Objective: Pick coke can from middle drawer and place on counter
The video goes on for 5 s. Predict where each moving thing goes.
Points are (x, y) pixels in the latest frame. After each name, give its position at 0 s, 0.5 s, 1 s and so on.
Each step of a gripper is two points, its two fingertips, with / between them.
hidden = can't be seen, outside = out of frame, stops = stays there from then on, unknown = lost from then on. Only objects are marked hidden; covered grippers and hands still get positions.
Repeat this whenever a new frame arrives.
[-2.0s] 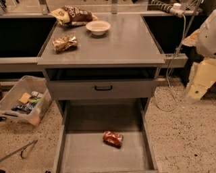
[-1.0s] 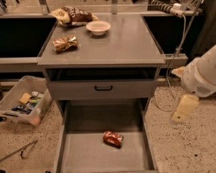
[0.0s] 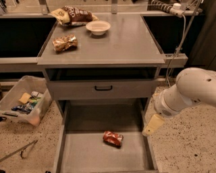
red coke can: (113, 139) (113, 139) (113, 139) (113, 139) (113, 139) (113, 139) (113, 139) (113, 140) (112, 144) (112, 144) (112, 147)
robot gripper: (145, 134)/(153, 96) (139, 136)/(149, 100) (123, 142)/(137, 112) (106, 147)/(122, 120) (94, 149)/(111, 124) (96, 149)/(113, 126) (97, 150)/(115, 128) (98, 148)/(115, 129) (99, 145)/(110, 132) (100, 145)/(112, 131) (102, 147)/(120, 127)

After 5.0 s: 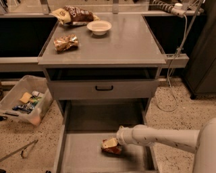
red coke can: (112, 147) (112, 148) (112, 149) (112, 146) (112, 147) (112, 148) (111, 149) (111, 147) (112, 144) (113, 140) (113, 136)
robot gripper: (102, 147)/(120, 127) (107, 143)/(124, 125) (113, 140)/(128, 123) (109, 146)/(126, 127) (106, 154)/(126, 132) (104, 155)/(123, 133) (102, 157)/(120, 133) (102, 152)/(117, 134) (104, 147)/(116, 133) (106, 142)/(115, 131) (108, 137)/(114, 129)

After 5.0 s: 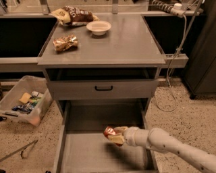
red coke can: (113, 136) (117, 125) (118, 117) (118, 103) (116, 76) (117, 54) (119, 49) (119, 39) (120, 24) (126, 33) (133, 43)
robot gripper: (108, 137)/(114, 129) (112, 126)/(118, 117) (113, 117)/(119, 109) (113, 103)/(119, 95) (111, 75)/(118, 66) (112, 52)/(119, 43) (115, 47)/(121, 38) (114, 37)/(120, 28) (115, 23)/(121, 13) (121, 32)/(126, 24) (127, 40)/(131, 34)

